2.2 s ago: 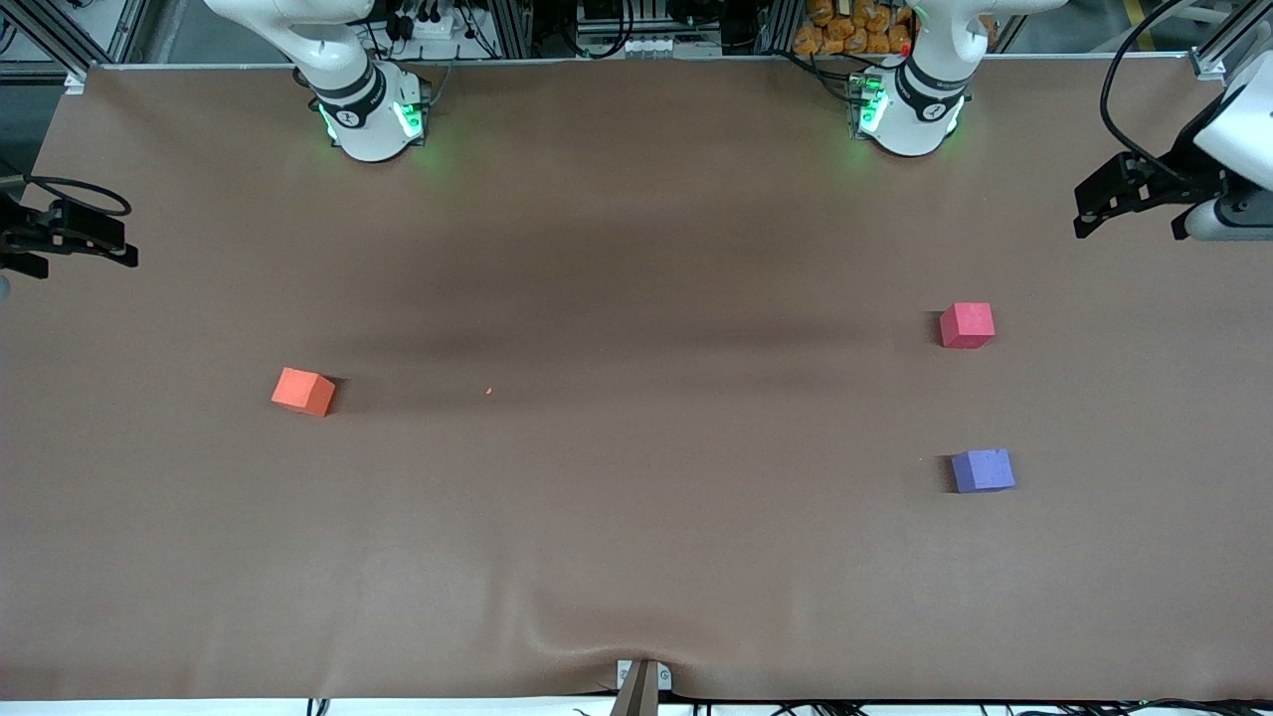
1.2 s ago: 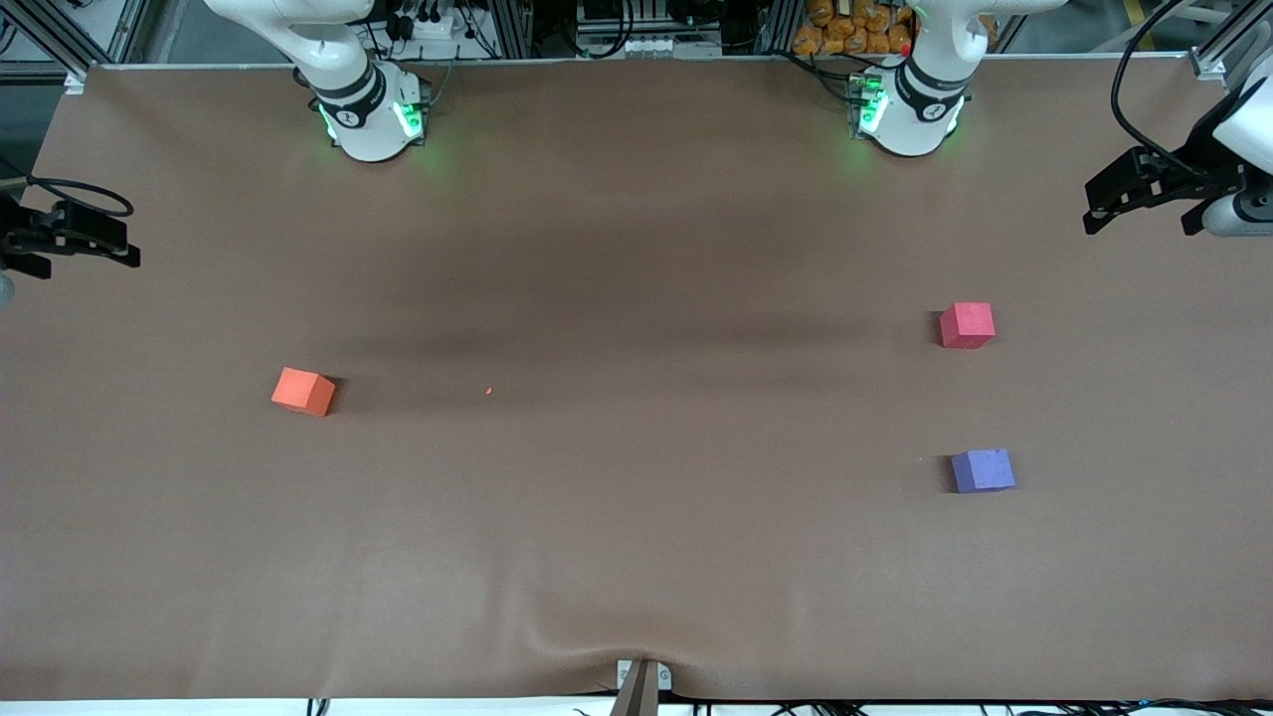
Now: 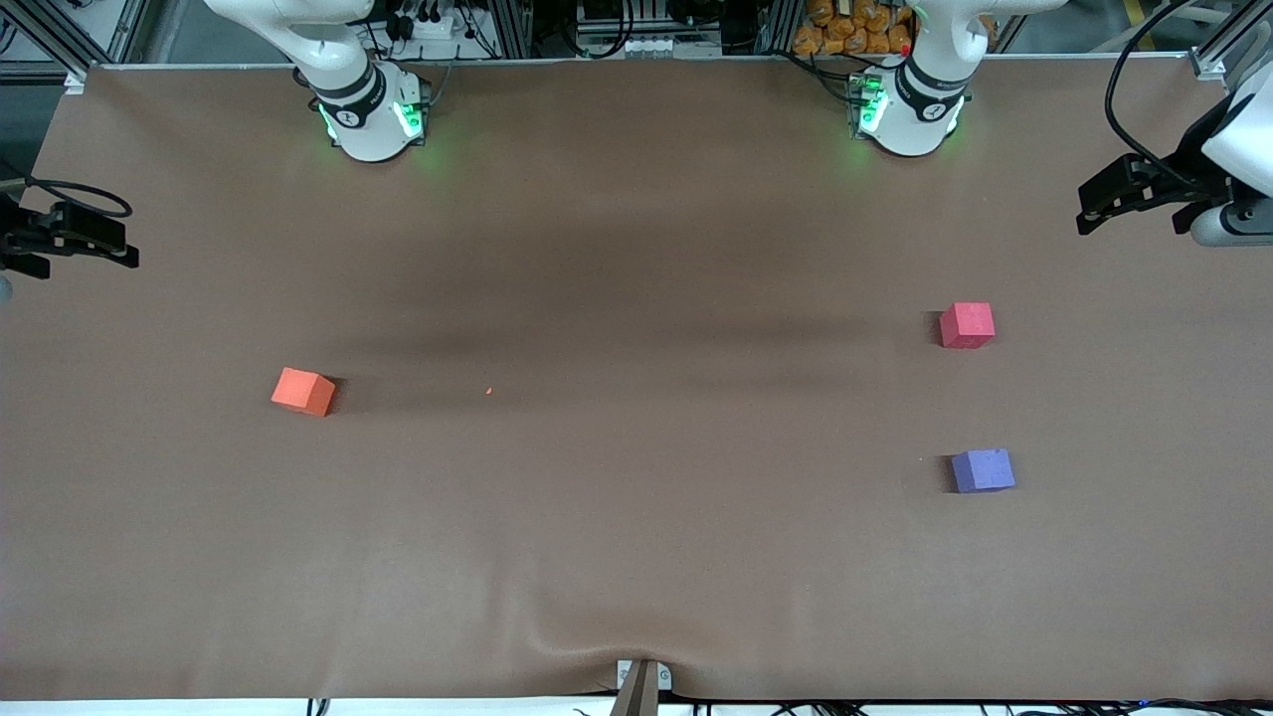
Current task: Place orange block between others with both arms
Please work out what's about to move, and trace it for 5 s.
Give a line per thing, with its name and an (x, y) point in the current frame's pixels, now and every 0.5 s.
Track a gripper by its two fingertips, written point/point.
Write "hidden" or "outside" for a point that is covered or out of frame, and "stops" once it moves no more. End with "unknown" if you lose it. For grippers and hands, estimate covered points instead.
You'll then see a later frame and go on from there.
orange block: (302, 392) (302, 392) (302, 392) (302, 392) (302, 392) (302, 392) (302, 392) (302, 392) (322, 402) (452, 391) (632, 351)
robot's left gripper: (1083, 228)/(1171, 227) (1084, 229)/(1171, 227) (1081, 232)/(1169, 231) (1079, 238)/(1165, 236) (1075, 248)/(1161, 247) (1075, 249)/(1160, 248) (1074, 250)/(1159, 248) (1072, 250)/(1156, 249) (1080, 252)/(1164, 249) (1072, 263)/(1155, 260) (1061, 265)/(1142, 263)
robot's right gripper: (51, 269)/(132, 258) (51, 269)/(133, 259) (51, 269)/(132, 258) (77, 289)/(155, 279) (175, 369)/(236, 362) (231, 392)/(284, 391) (260, 394)/(309, 397) (264, 394)/(312, 397) (282, 396)/(312, 398) (430, 399)/(458, 396) (629, 353)/(655, 349)

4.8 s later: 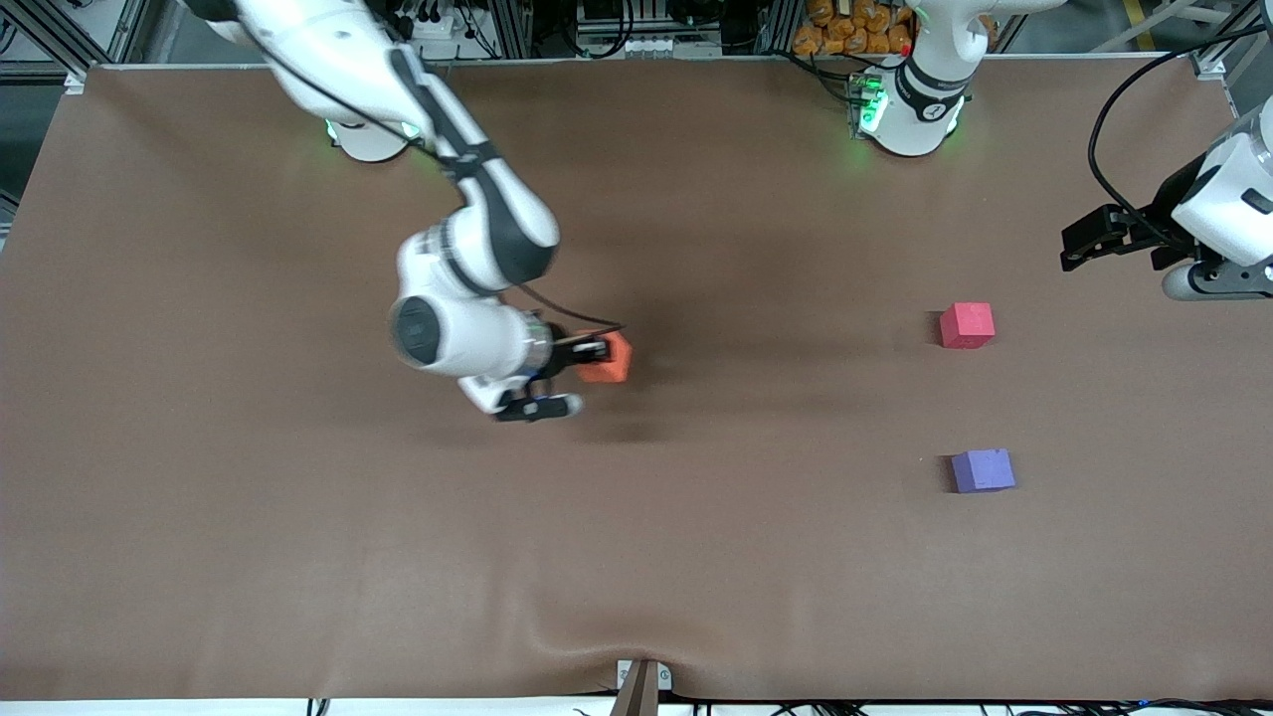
orange block: (603, 356) (677, 343) (695, 346) (700, 350) (700, 350) (700, 350) (700, 350) hidden (700, 350) (708, 356) (721, 366)
robot's left gripper: (1067, 264)/(1149, 262) (1050, 270)/(1130, 268) (1028, 290)/(1107, 291) (976, 307)/(1053, 304) (798, 331)/(865, 322) (744, 333)/(802, 329) (707, 326)/(761, 329) (693, 333)/(745, 341) (682, 339)/(731, 347) (685, 346)/(716, 351) (700, 359)/(730, 363)
robot's right gripper: (585, 359)/(612, 355) (671, 342)/(697, 339) (666, 346)/(712, 341) (606, 345)/(657, 336) (331, 286)/(394, 281) (145, 234)/(219, 230) (72, 237)/(151, 226) (70, 240)/(149, 228) (56, 252)/(137, 241) stops

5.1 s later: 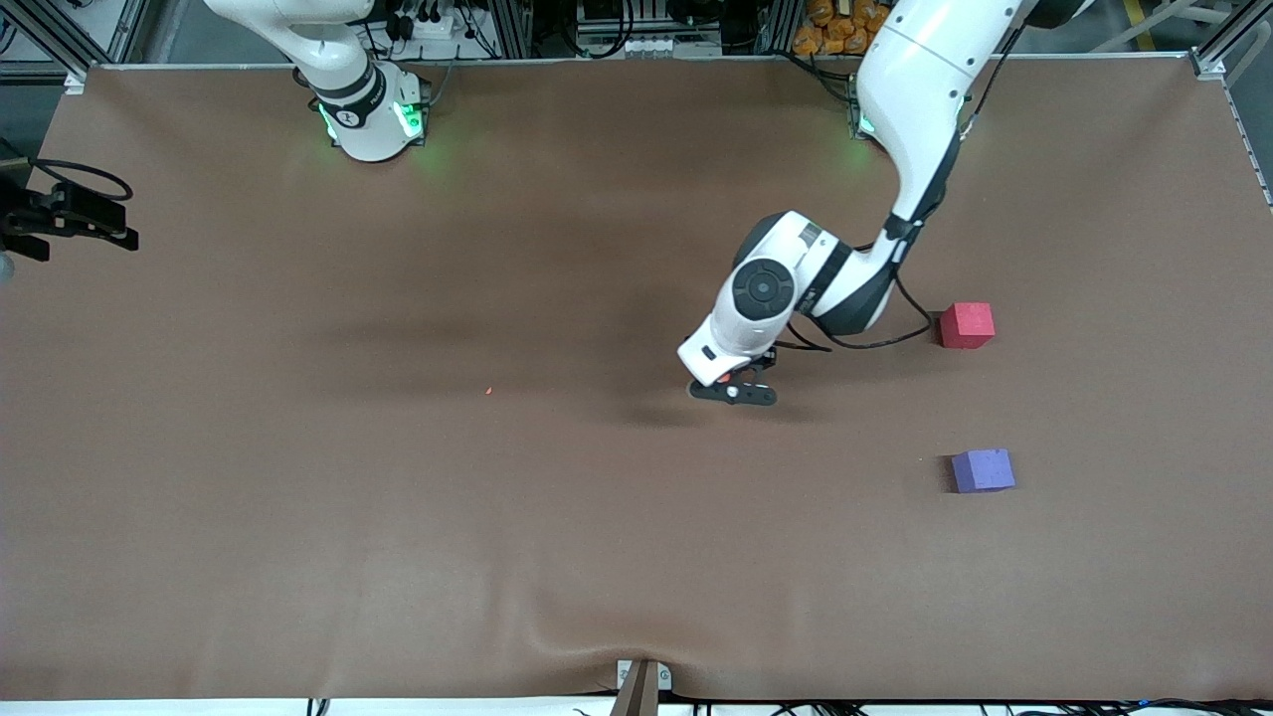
orange block: (724, 368) (807, 372) (889, 376) (934, 381) (961, 383) (968, 389) stops
robot's left gripper: (707, 362)/(736, 366) (795, 369)/(826, 371) (882, 371)/(913, 371) (931, 378)/(962, 376) (956, 380)/(986, 377) (963, 387)/(992, 385) (959, 394)/(989, 392) (955, 398)/(997, 395) (989, 419)/(1048, 416) (1041, 393)/(1112, 391) (1096, 325)/(1180, 321)

